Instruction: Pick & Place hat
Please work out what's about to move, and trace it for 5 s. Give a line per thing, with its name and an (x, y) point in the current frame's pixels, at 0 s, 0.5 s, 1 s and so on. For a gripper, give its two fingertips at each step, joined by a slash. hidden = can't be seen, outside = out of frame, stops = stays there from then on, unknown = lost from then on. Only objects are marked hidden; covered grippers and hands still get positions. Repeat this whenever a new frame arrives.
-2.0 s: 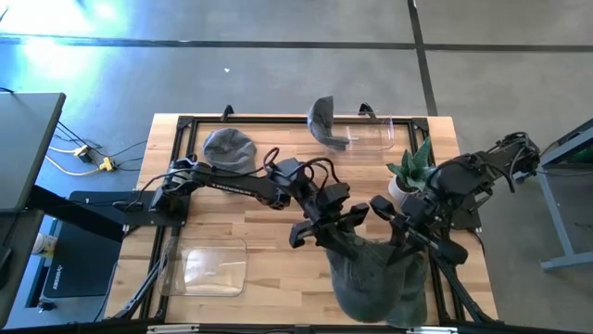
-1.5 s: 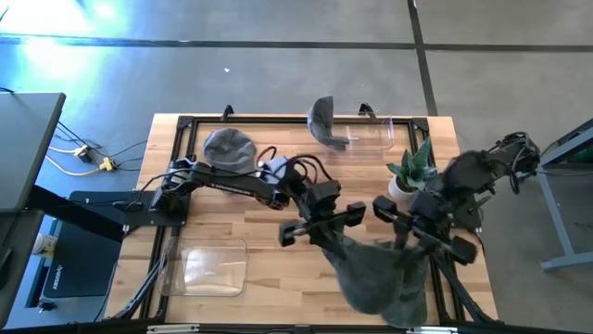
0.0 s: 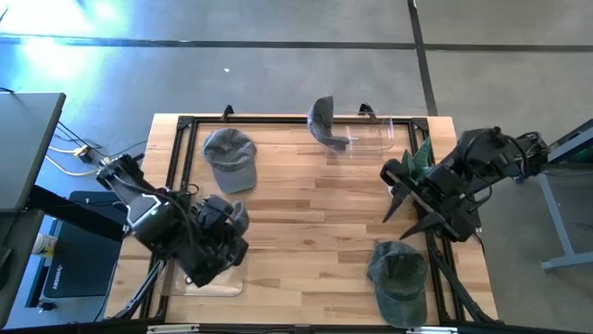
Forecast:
dark green cap: (225, 232) (233, 247) (240, 260) (240, 264) (239, 266) (238, 268) stops
robot's left gripper: (240, 231)/(240, 231) (242, 248)/(242, 248) (258, 268)/(259, 270) (252, 286)/(264, 297) (252, 274)/(264, 286) (210, 280)/(218, 290) (232, 298)/(234, 299) (228, 273)/(229, 273) (244, 255)/(245, 256) (248, 237)/(248, 238) (257, 219)/(258, 220)
robot's right gripper: (400, 238)/(385, 223) (398, 234)/(383, 220) (398, 233)/(382, 218) (397, 233)/(382, 218) (392, 237)/(377, 222) (391, 236)/(376, 222) (391, 236)/(376, 221) (390, 235)/(375, 220) (385, 230)/(371, 215) (368, 235)/(360, 223) (358, 230)/(356, 217)

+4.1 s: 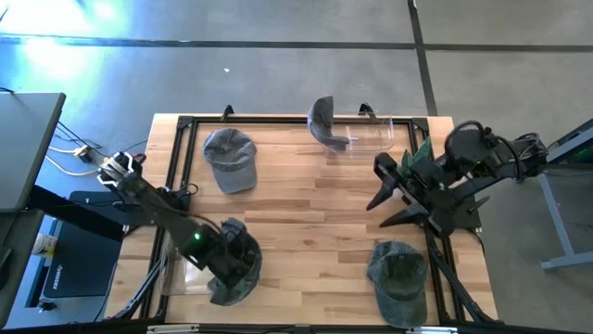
grey cap: (231, 160) (231, 160) (231, 160) (231, 160) (231, 160) (231, 160) (231, 160) (231, 160) (238, 160) (270, 161) (297, 161)
robot's left gripper: (244, 251)/(245, 251) (251, 232)/(252, 233) (258, 215)/(259, 216) (263, 202)/(264, 203) (252, 186)/(253, 187) (231, 146)/(236, 150) (203, 144)/(217, 148) (207, 143)/(220, 145) (215, 150)/(220, 152) (259, 147)/(259, 147) (281, 144)/(281, 144)
robot's right gripper: (381, 226)/(368, 211) (364, 237)/(358, 224) (356, 227)/(355, 214) (392, 265)/(392, 253) (408, 277)/(411, 266) (358, 250)/(360, 240) (330, 193)/(330, 182) (329, 185)/(329, 175) (324, 180)/(325, 172) (320, 175)/(320, 166) (317, 166)/(318, 150)

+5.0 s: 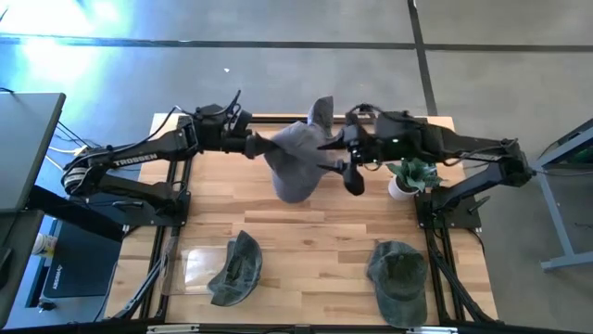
grey cap: (297, 161) (292, 161) (287, 162) (303, 181) (318, 200) (334, 219) (319, 226) (311, 233) (312, 234) (317, 231) (319, 230)
robot's left gripper: (281, 144)/(281, 144) (286, 152)/(286, 152) (288, 155)/(288, 155) (280, 169)/(280, 169) (287, 158)/(278, 170) (320, 176)/(312, 198) (308, 225)/(295, 235) (288, 234)/(283, 236) (304, 215)/(304, 215) (306, 212)/(306, 212) (300, 212)/(295, 215)
robot's right gripper: (317, 166)/(318, 150) (305, 169)/(308, 149) (301, 177)/(302, 164) (310, 192)/(309, 191) (333, 203)/(332, 203) (330, 199)/(330, 199) (336, 204)/(335, 203) (340, 209)/(337, 208) (329, 216)/(317, 203) (342, 228)/(330, 220) (340, 227)/(338, 226)

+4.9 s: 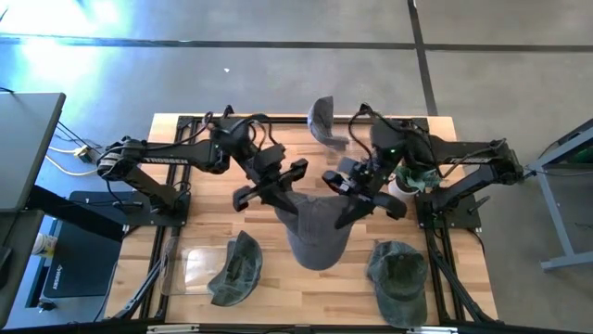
grey cap: (316, 229) (330, 232) (335, 234) (338, 230) (337, 225) (329, 231) (326, 228) (321, 223) (319, 219) (323, 215) (337, 210)
robot's left gripper: (299, 214)/(297, 215) (304, 217)/(286, 227) (307, 229)/(289, 239) (315, 213)/(297, 224) (325, 210)/(309, 221) (307, 223)/(299, 227) (314, 213)/(314, 213) (305, 202)/(305, 202) (308, 201)/(308, 201) (317, 197)/(317, 197) (319, 174)/(313, 181)
robot's right gripper: (339, 228)/(338, 228) (339, 222)/(338, 222) (355, 217)/(355, 217) (352, 215)/(352, 214) (341, 213)/(340, 213) (355, 230)/(354, 230) (353, 230)/(339, 222) (359, 243)/(346, 234) (344, 226)/(334, 217) (333, 216)/(331, 213) (340, 218)/(340, 218)

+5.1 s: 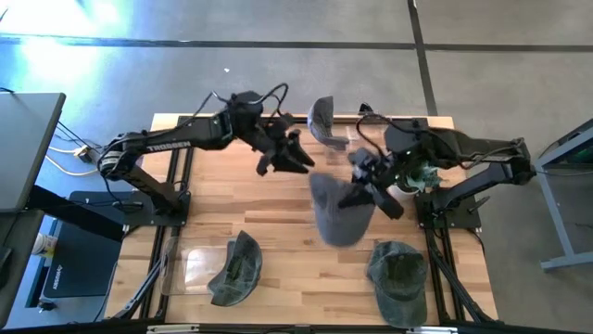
grey cap: (340, 209) (359, 135) (378, 113) (344, 122) (339, 123) stops
robot's left gripper: (315, 167)/(310, 173) (290, 130)/(292, 136) (276, 147)/(281, 153) (268, 153)/(273, 159) (277, 151)/(281, 157) (276, 148)/(281, 153) stops
robot's right gripper: (339, 207)/(339, 207) (350, 126)/(350, 126) (360, 99)/(360, 99) (333, 108)/(333, 108) (323, 121)/(327, 117) (326, 119)/(332, 113) (324, 133)/(328, 126) (326, 128)/(331, 121) (327, 126)/(331, 120) (323, 135)/(326, 128) (329, 128)/(333, 124)

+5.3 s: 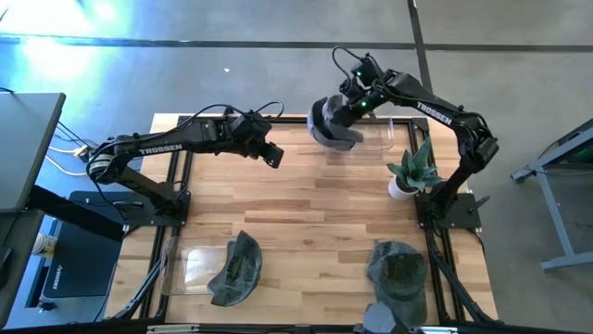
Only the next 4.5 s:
robot's left gripper: (274, 148)/(280, 151) (275, 149)/(281, 153) (280, 152)/(285, 155) (301, 125)/(301, 125) (306, 115)/(307, 116) (310, 128)/(310, 128) (301, 126)/(301, 126) (292, 138)/(292, 138) (297, 178)/(298, 178) (297, 203)/(298, 204)
robot's right gripper: (331, 123)/(333, 121) (330, 123)/(336, 119) (338, 116)/(345, 113) (324, 123)/(325, 122) (327, 121)/(327, 121) (321, 121)/(321, 121) (326, 117)/(326, 117) (341, 123)/(341, 122) (338, 189)/(338, 188) (369, 254)/(369, 253)

